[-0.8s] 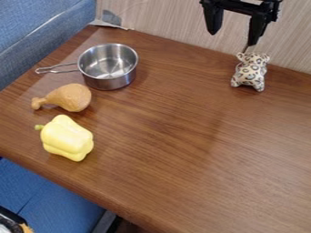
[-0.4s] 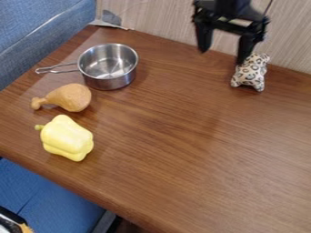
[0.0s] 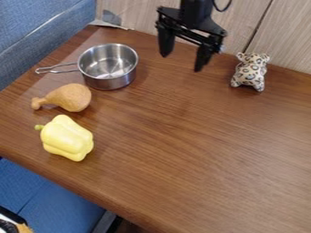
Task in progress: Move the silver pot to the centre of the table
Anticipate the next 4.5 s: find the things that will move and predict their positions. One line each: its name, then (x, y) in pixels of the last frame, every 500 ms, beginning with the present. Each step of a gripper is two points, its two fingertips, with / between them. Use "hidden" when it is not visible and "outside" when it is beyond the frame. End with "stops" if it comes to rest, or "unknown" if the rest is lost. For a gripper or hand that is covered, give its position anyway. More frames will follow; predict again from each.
silver pot: (104, 67) (104, 67) (104, 67) (104, 66) (104, 66) (115, 57) (133, 43) (176, 53) (204, 86) (216, 113)
black robot gripper: (164, 57)/(197, 72) (127, 51)/(161, 63) (109, 70)/(143, 79) (117, 72)/(140, 79) (125, 74)/(136, 79) (139, 68)/(146, 72) (159, 56)/(165, 60) (201, 73)/(207, 77) (226, 111)/(232, 116) (234, 140)/(241, 146)

